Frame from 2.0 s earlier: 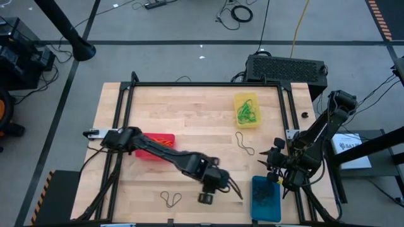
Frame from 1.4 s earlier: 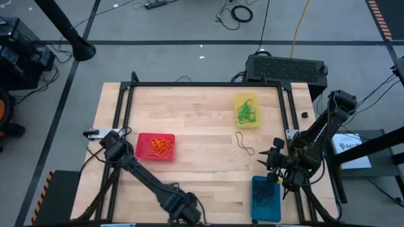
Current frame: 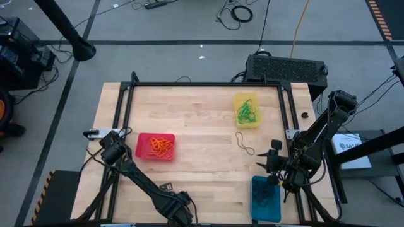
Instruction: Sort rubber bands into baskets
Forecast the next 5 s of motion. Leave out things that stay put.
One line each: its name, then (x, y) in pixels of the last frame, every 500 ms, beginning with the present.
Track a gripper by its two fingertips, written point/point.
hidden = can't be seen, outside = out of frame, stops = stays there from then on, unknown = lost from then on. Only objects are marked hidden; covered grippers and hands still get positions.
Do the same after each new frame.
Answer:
black rubber band: hidden (243, 192) (256, 192) (264, 193) (262, 194) stops
black rubber band: (244, 144) (244, 144) (244, 144) (244, 144) (244, 144) (244, 144) (244, 144) (244, 144) (244, 144) (249, 153) (257, 169)
robot's left gripper: (171, 207)/(171, 207) (217, 197)/(217, 197) (263, 194)/(263, 194) (262, 192)/(262, 192) (260, 195)/(259, 199) (259, 190)/(259, 195) (249, 161)/(249, 166) (246, 143)/(246, 147) (245, 146)/(244, 151) (244, 149)/(244, 150) (254, 167)/(254, 167)
robot's right gripper: (256, 162)/(257, 156) (256, 163)/(257, 157) (256, 164)/(257, 157) (258, 164)/(259, 157) (258, 164)/(258, 157) (258, 164)/(258, 157) (258, 164)/(258, 157) (258, 163)/(258, 157) (258, 163)/(258, 156) (258, 162)/(259, 156) (261, 155)/(262, 149)

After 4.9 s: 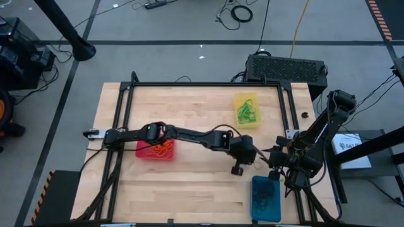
black rubber band: (254, 161) (263, 186) (262, 194) stops
robot's left gripper: (252, 161)/(252, 161) (267, 188)/(267, 188) (267, 194)/(267, 194) (265, 193)/(264, 195) (261, 183)/(259, 191) (220, 143)/(218, 151) (195, 113)/(195, 122) (164, 98)/(168, 105) (162, 110)/(166, 116) (162, 116)/(165, 121) (162, 119)/(165, 124)
robot's right gripper: (260, 157)/(261, 151) (261, 153)/(263, 147) (261, 153)/(263, 147) (261, 154)/(263, 148) (261, 155)/(263, 149) (259, 150)/(262, 144) (254, 144)/(256, 138) (264, 135)/(265, 128) (274, 124)/(274, 117) (260, 137)/(260, 131) (256, 143)/(256, 137)

